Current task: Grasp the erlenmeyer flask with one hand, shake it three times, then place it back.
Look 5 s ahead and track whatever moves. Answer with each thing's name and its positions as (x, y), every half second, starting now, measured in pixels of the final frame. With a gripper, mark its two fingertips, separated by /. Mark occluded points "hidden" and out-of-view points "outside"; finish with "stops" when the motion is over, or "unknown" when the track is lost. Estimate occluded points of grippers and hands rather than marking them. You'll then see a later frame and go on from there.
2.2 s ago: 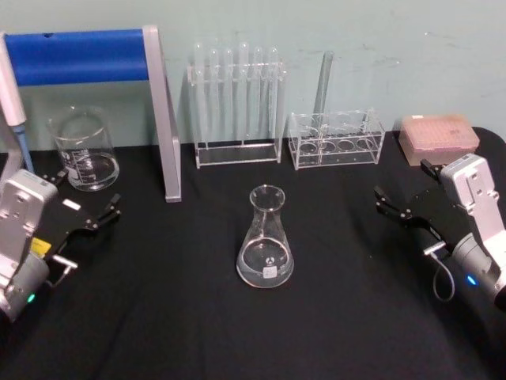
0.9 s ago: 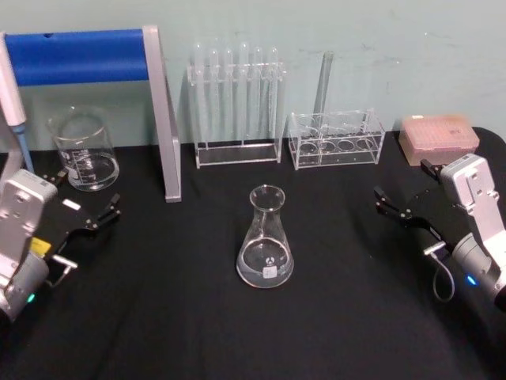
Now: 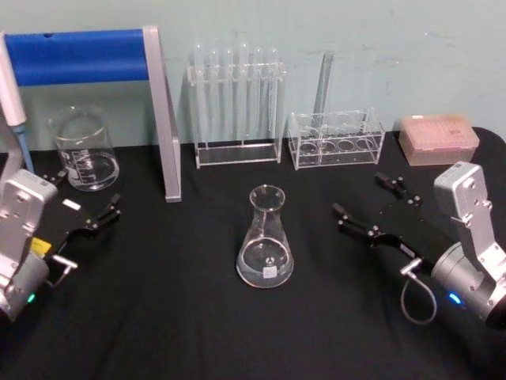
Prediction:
glass erlenmeyer flask: (266, 241) (266, 241) (266, 241) (266, 241) (266, 241) (266, 241) (267, 240) (271, 233) (280, 217) (292, 188) (294, 186)
robot's right gripper: (337, 207)/(378, 177) (304, 227)/(341, 195) (284, 233)/(318, 200) (262, 229)/(296, 195) (247, 222)/(280, 189) (246, 219)/(279, 187) (250, 214)/(274, 190) (255, 209)/(270, 194) (266, 184)/(284, 169) (279, 155)/(298, 141) (281, 153)/(301, 139)

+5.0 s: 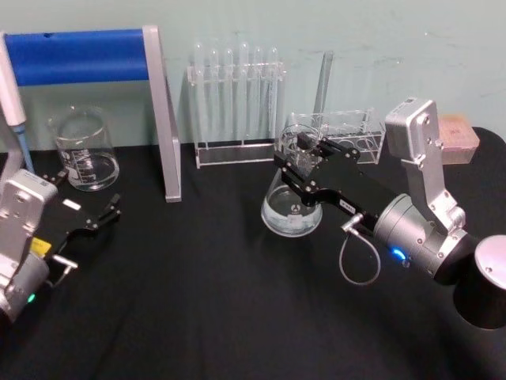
glass erlenmeyer flask: (294, 186) (283, 192) (271, 199) (236, 221) (216, 236) (226, 222) (272, 190) (319, 174) (337, 171) (307, 187) (260, 211)
robot's right gripper: (281, 153)/(301, 139) (280, 155)/(299, 141) (257, 166)/(275, 151) (218, 190)/(235, 171) (197, 206)/(212, 185) (208, 192)/(224, 172) (260, 156)/(279, 141) (316, 136)/(337, 125) (336, 134)/(358, 125) (299, 149)/(320, 137) (242, 180)/(261, 164)

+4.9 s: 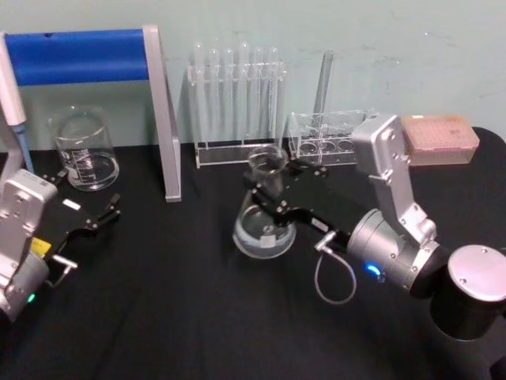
glass erlenmeyer flask: (266, 207) (236, 226) (235, 225) (272, 192) (316, 169) (343, 163) (349, 163) (329, 172) (303, 183) (277, 195) (277, 196)
robot's right gripper: (249, 176)/(268, 160) (218, 196)/(235, 176) (213, 198)/(229, 178) (260, 158)/(279, 143) (307, 135)/(327, 124) (337, 127)/(359, 117) (346, 127)/(367, 117) (315, 138)/(336, 127) (280, 153)/(299, 139) (264, 162)/(283, 147) (264, 163)/(283, 148)

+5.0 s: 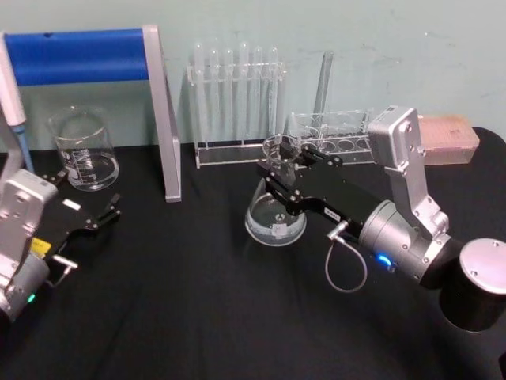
glass erlenmeyer flask: (277, 196) (271, 204) (265, 217) (258, 231) (255, 238) stops
robot's right gripper: (264, 163)/(283, 148) (258, 173)/(276, 158) (248, 190)/(265, 174) (242, 203)/(258, 187) (240, 209)/(256, 194) (239, 213)/(255, 198) (238, 214)/(256, 197) (231, 222)/(265, 190) (232, 225)/(266, 191) (246, 238)/(279, 200) (281, 221)/(317, 185)

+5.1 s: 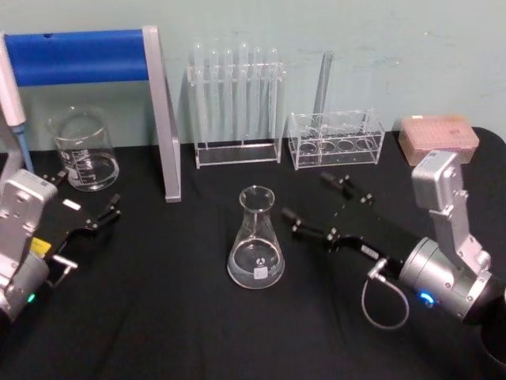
robot's right gripper: (288, 210)/(325, 175) (325, 180)/(371, 154) (331, 187)/(375, 159) stops

